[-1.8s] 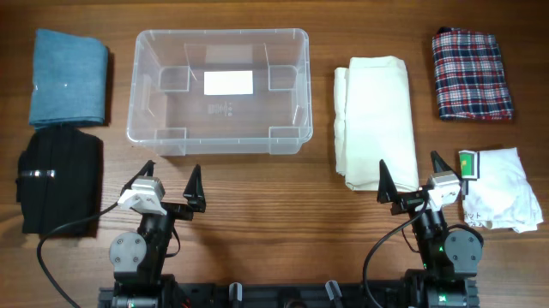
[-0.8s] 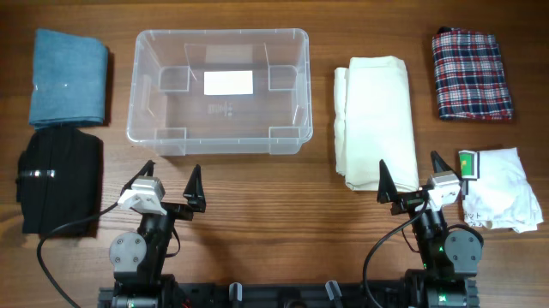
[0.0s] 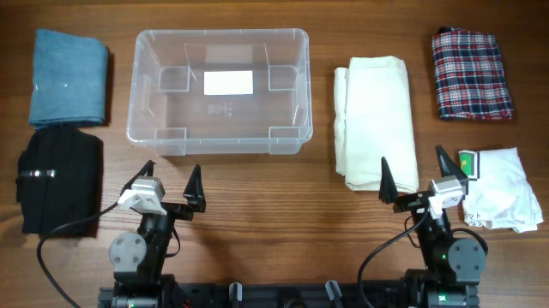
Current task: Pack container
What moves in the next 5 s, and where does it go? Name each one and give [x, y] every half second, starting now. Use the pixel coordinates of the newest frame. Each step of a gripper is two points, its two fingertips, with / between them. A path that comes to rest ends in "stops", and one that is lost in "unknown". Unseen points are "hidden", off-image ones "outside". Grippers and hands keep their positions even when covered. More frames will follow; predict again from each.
folded cream cloth: [376, 124] [376, 124] [376, 124] [376, 124] [366, 125] [370, 115] [355, 68] [250, 37] [237, 50] [223, 63] [226, 80]
robot's right gripper: [382, 157]/[432, 146] [370, 71]/[408, 65] [380, 110]/[405, 117] [392, 115]/[418, 121] [377, 117]/[396, 120] [374, 117]/[375, 118] [391, 27]/[393, 26] [240, 25]/[241, 22] [222, 41]/[222, 39] [219, 51]/[219, 49] [213, 87]/[213, 46]

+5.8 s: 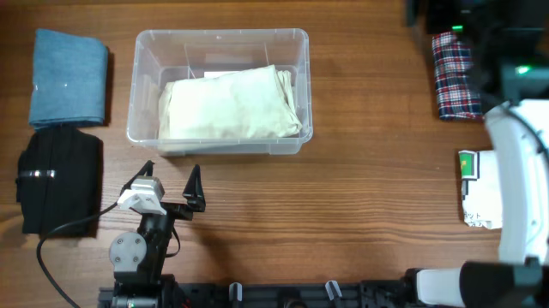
folded plaid cloth: [472, 74] [472, 74] [472, 74] [450, 56] [429, 38] [300, 45] [247, 61] [194, 77] [191, 89] [202, 92] [202, 92]
robot's right gripper: outside [527, 61]/outside [503, 98]/[523, 123] [474, 92]/[474, 93] [437, 17]/[439, 18] [259, 21]/[261, 20] [171, 52]/[173, 52] [158, 75]/[161, 73] [149, 88]/[184, 69] [260, 65]/[262, 64] [233, 92]/[233, 92]

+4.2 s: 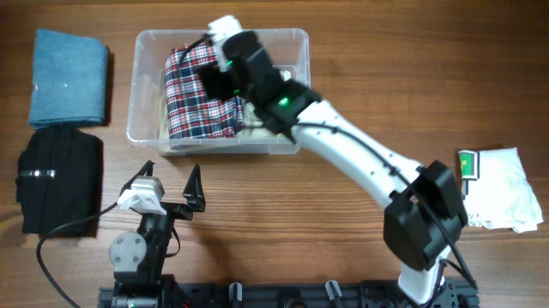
clear plastic bin: [220, 91] [220, 91] [220, 91] [220, 91] [208, 98] [226, 98] [251, 96] stops
folded cream cloth: [230, 106] [230, 106] [230, 106] [230, 106] [219, 114] [235, 113] [258, 112] stops
folded plaid cloth: [202, 92] [202, 92] [202, 92] [199, 92] [184, 99] [200, 99] [225, 97] stops
robot's right gripper: [194, 69]/[227, 52] [256, 80]/[256, 79] [243, 88]/[244, 88] [236, 94]/[242, 93] [200, 109]/[233, 95] [238, 85]/[273, 78] [273, 81]/[307, 70] [338, 71]/[383, 71] [427, 87]/[472, 109] [513, 189]/[527, 232] [513, 195]/[536, 236]

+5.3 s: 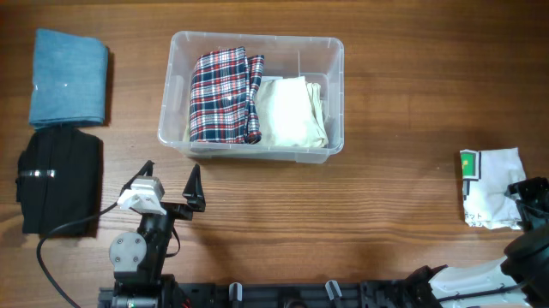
white shirt with green print: [497, 189] [465, 122] [434, 56] [371, 58] [312, 80] [297, 86] stops
robot's left gripper: [154, 162]/[197, 165] [154, 162]/[197, 165] [154, 162]/[197, 165] [154, 162]/[197, 165] [154, 162]/[197, 165] [154, 162]/[197, 165] [154, 162]/[197, 165] [154, 162]/[197, 165] [154, 162]/[197, 165] [152, 160]/[196, 163] [109, 116]/[161, 110]
robot's right gripper: [512, 198]/[526, 226] [507, 193]/[509, 197] [465, 60]/[467, 62] [334, 66]/[336, 70] [290, 81]/[297, 93] [288, 76]/[310, 98] [284, 92]/[289, 87] [304, 109]/[304, 109] [315, 53]/[360, 32] [450, 27]/[490, 49] [449, 27]/[489, 49]

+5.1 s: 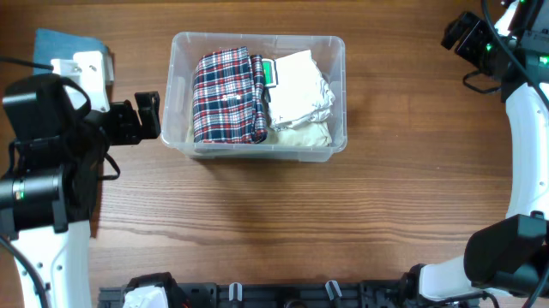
folded black garment: [60, 181] [60, 181] [60, 181] [53, 180] [71, 156] [152, 104] [270, 41] [318, 68] [312, 81] [270, 83] [255, 91]
robot's left gripper: [103, 98]/[158, 98] [75, 170]/[126, 155] [65, 184]/[110, 174] [65, 189]/[78, 187] [92, 170]/[93, 170] [106, 92]/[107, 91] [266, 37]/[267, 37] [312, 58]/[312, 58] [318, 79]/[318, 79] [270, 76]/[271, 75] [257, 91]/[258, 91]

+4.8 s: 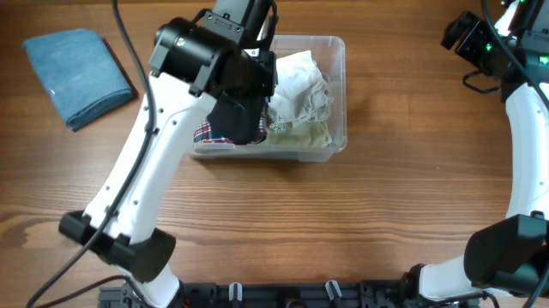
clear plastic bin: [255, 96] [255, 96] [255, 96] [255, 96] [255, 96] [255, 96] [255, 96] [265, 94] [271, 92] stops
folded cream cloth: [262, 113] [262, 113] [262, 113] [262, 113] [262, 113] [262, 113] [262, 113] [270, 111] [275, 110] stops
folded plaid cloth: [229, 97] [231, 98] [231, 98] [231, 98] [229, 98] [229, 98] [229, 98] [237, 98] [242, 98] stops
folded black garment: [240, 90] [276, 92] [305, 93] [312, 90] [309, 88] [307, 89] [309, 85] [315, 78] [318, 77] [318, 80] [317, 81]
robot's left gripper: [256, 82]/[258, 82] [296, 82]/[297, 82] [320, 87]/[342, 87] [324, 56]/[333, 58] [316, 75]/[318, 76] [303, 75]/[313, 77] [303, 104]/[311, 107] [336, 110]/[342, 111] [330, 88]/[337, 89] [308, 34]/[315, 36] [310, 61]/[316, 63]

